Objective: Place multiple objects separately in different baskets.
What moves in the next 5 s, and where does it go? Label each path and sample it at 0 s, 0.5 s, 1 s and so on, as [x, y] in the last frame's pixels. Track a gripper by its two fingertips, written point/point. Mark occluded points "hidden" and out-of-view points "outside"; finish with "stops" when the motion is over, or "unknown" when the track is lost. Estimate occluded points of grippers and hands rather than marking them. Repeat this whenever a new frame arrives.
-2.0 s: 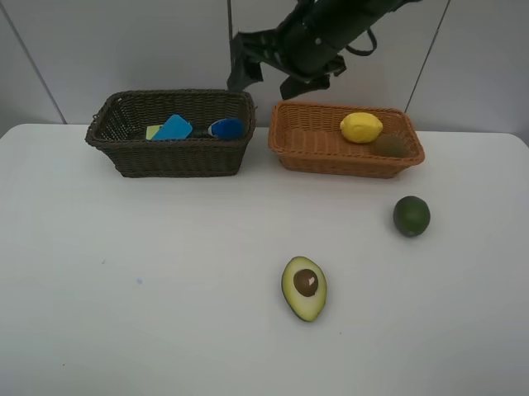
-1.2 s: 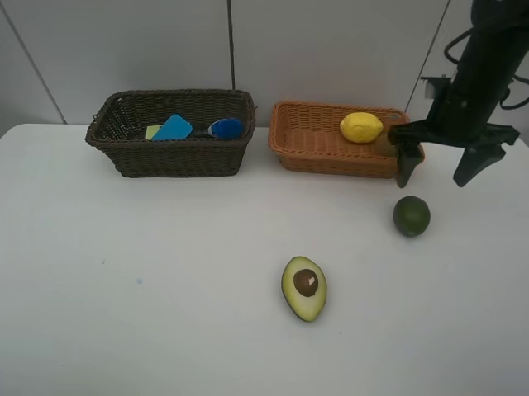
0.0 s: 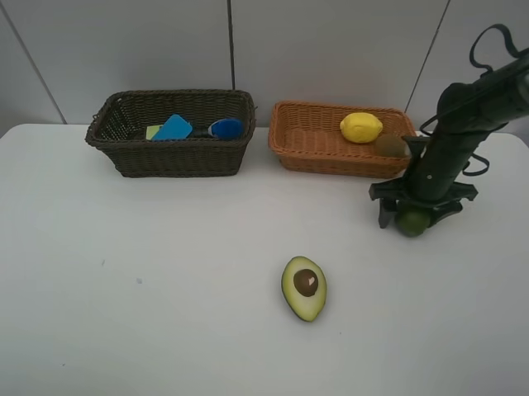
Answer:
whole dark green avocado: [412, 216] [411, 191] [380, 121] [329, 139] [303, 135] [295, 132] stops
black robot gripper: [383, 227]/[431, 224] [387, 200]/[429, 196] [357, 123]/[400, 124] [322, 137]/[365, 139] [342, 169]/[395, 170] [319, 263]/[378, 251] [284, 290]/[346, 274] [268, 286]/[330, 272] [269, 292]/[329, 278] [273, 301]/[331, 285] [276, 307]/[333, 289]

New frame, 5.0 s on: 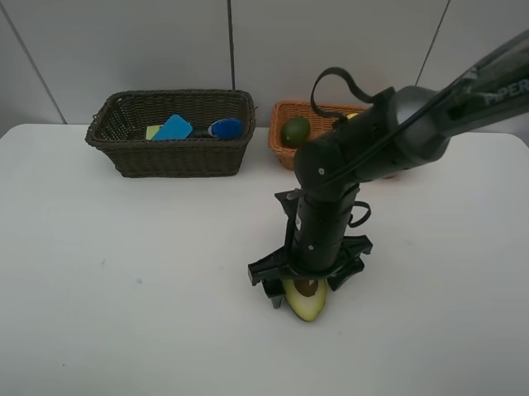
halved avocado with pit: [304, 288] [308, 290] [298, 232] [286, 140] [319, 120] [328, 125] [326, 140] stops
black robot gripper: [276, 308]/[333, 290] [283, 303]/[327, 288] [273, 244]/[317, 230] [261, 149]/[305, 136] [299, 122]/[337, 117] [359, 97]/[401, 99] [424, 73]/[473, 83] outside outside outside outside

